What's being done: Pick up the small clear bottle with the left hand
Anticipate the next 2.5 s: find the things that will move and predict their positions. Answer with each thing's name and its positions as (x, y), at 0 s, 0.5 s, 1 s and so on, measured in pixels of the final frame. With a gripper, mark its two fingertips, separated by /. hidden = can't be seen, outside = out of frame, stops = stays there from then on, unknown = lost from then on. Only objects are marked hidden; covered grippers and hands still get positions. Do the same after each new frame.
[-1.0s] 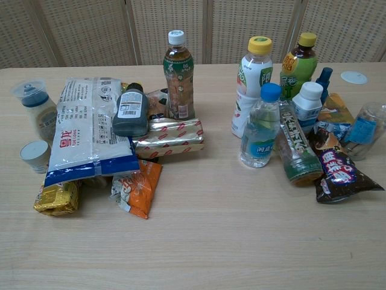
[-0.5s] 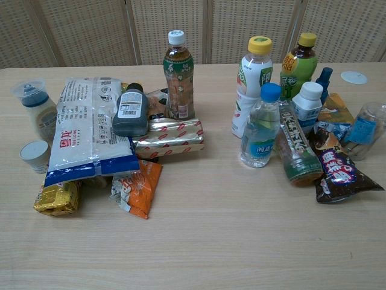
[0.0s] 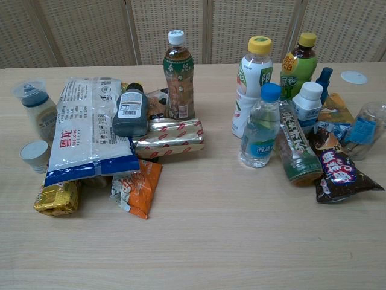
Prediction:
small clear bottle with blue collar: (40, 113) (40, 113) (42, 111) (34, 122) (7, 79) hidden
large white and blue bag: (90, 131) (90, 131) (90, 131) (83, 134) (78, 129) (77, 128)
small white lidded cup: (38, 156) (38, 156) (38, 156) (25, 172) (21, 180) (20, 181)
left gripper: outside outside (51, 117)/(43, 76) (59, 115)/(49, 90) outside outside

